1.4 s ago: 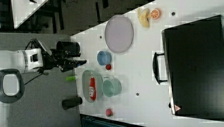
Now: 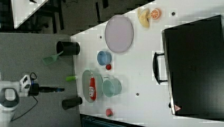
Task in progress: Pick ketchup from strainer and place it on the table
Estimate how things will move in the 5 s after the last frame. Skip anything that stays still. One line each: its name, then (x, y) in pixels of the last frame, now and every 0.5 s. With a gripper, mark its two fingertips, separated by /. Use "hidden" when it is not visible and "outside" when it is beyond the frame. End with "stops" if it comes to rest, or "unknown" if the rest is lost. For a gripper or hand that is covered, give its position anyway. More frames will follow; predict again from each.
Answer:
red ketchup bottle: (92, 88) (92, 88) (92, 88) (93, 87) (93, 87) (84, 82) (74, 77) (63, 71) (94, 61) (124, 54) (140, 64)
black robot gripper: (64, 90)/(61, 90) (76, 91)/(72, 91) (88, 92)/(84, 92) (95, 92)/(91, 91) (95, 89)/(93, 89) (88, 85)/(85, 85) (78, 80)/(75, 80) (69, 75)/(65, 75) (98, 66)/(94, 65) (128, 61)/(123, 60) (142, 70)/(137, 69)

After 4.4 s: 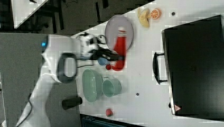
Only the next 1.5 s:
red ketchup bottle: (119, 52) (140, 63) (138, 67) (136, 70)
black robot gripper: (124, 58)/(118, 57) (144, 71)/(139, 70) (136, 67)/(131, 68) (129, 64)/(122, 66)

